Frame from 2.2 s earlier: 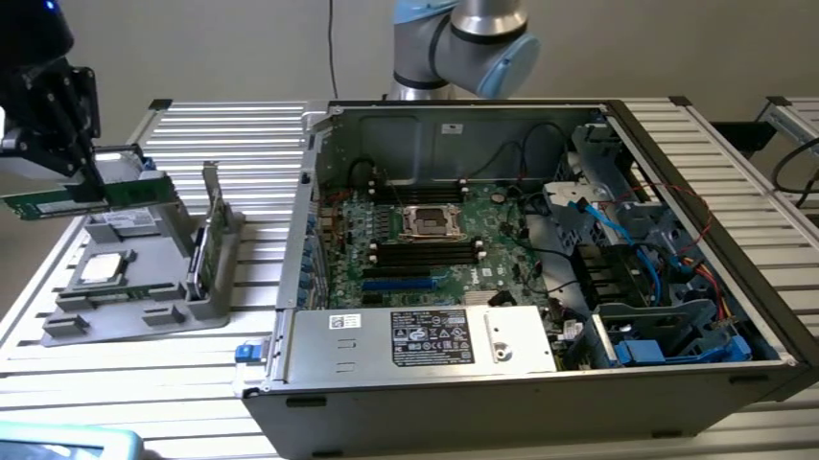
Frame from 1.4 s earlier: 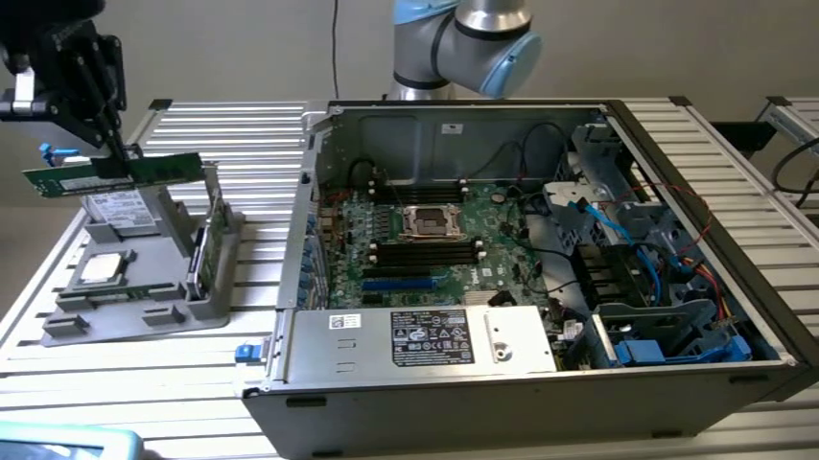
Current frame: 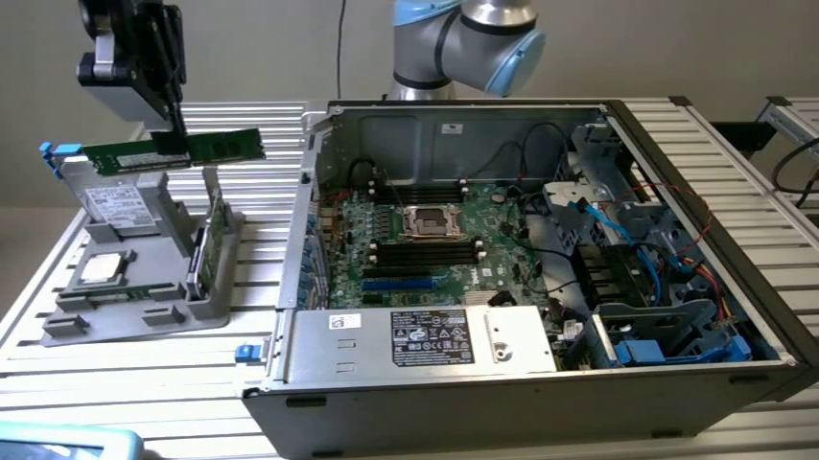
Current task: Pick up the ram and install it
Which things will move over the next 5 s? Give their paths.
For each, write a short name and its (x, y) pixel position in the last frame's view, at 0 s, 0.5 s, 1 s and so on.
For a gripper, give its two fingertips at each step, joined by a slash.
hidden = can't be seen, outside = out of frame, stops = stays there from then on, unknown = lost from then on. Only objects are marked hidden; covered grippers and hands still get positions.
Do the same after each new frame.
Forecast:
green RAM stick: (175, 152) (198, 148) (220, 144) (242, 140) (265, 135) (293, 129) (305, 123) (310, 121) (311, 123) (315, 124) (322, 128)
gripper: (178, 149)/(177, 152) (199, 140)/(198, 143) (206, 140)/(205, 142) (233, 137)/(233, 140) (263, 132)/(263, 134) (292, 125)/(292, 128) (308, 120)/(308, 122) (314, 115)/(314, 118) (312, 117)/(311, 120) (314, 118)/(313, 121) (322, 122)/(321, 125)

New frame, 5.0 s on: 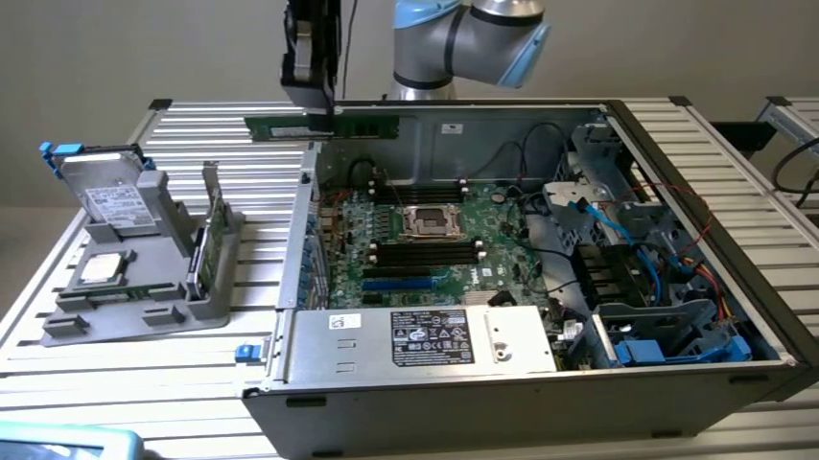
green RAM stick: (322, 128) (345, 134) (368, 141) (390, 147) (405, 153) (419, 159) (433, 165) (438, 169) (436, 172) (435, 175) (433, 178)
gripper: (322, 122)/(321, 125) (343, 129)/(343, 132) (366, 136)/(366, 139) (388, 142)/(388, 145) (409, 148)/(409, 151) (426, 154)/(427, 157) (439, 160)/(439, 162) (437, 164)/(437, 167) (436, 168)/(436, 171) (435, 172)/(435, 175) (432, 175)/(433, 177)

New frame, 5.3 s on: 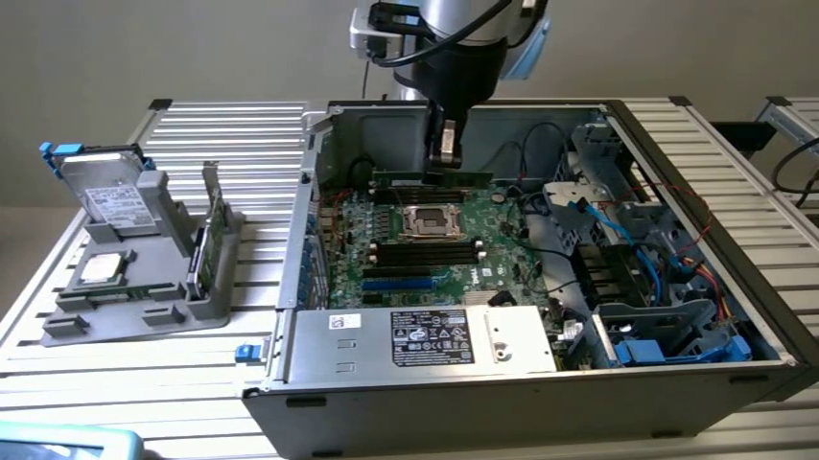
green RAM stick: (433, 180) (431, 182) (430, 184) (430, 184) (430, 184) (430, 184) (429, 188) (429, 193) (430, 199) (431, 205) (433, 211)
gripper: (431, 176)/(431, 178) (428, 178)/(428, 181) (428, 178)/(428, 181) (428, 178)/(428, 181) (428, 178)/(428, 181) (428, 178)/(428, 181) (428, 183)/(428, 185) (428, 189)/(428, 191) (427, 195)/(427, 197) (429, 200)/(429, 203) (433, 206)/(433, 208)

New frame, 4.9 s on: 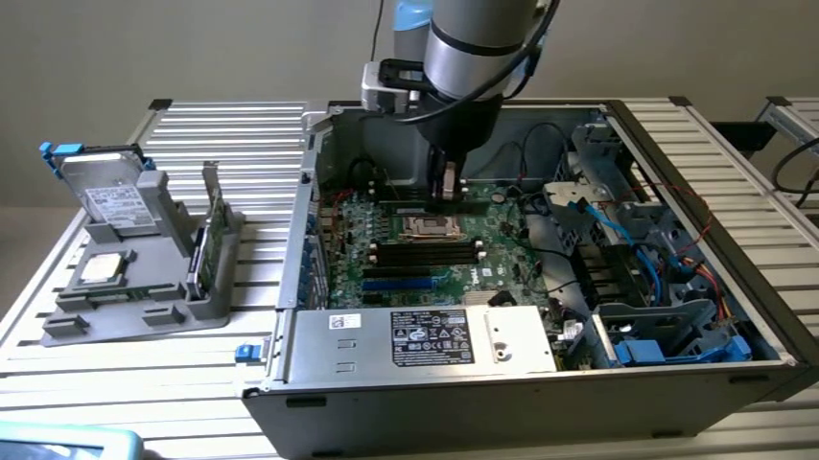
green RAM stick: (433, 210) (434, 215) (434, 220) (434, 225) (433, 230) (433, 235) (431, 240) stops
gripper: (432, 204)/(433, 207) (433, 210)/(433, 212) (432, 216)/(432, 218) (432, 220)/(432, 223) (432, 226)/(432, 228) (431, 231)/(432, 233) (431, 235)/(431, 238) (427, 240)/(427, 242) stops

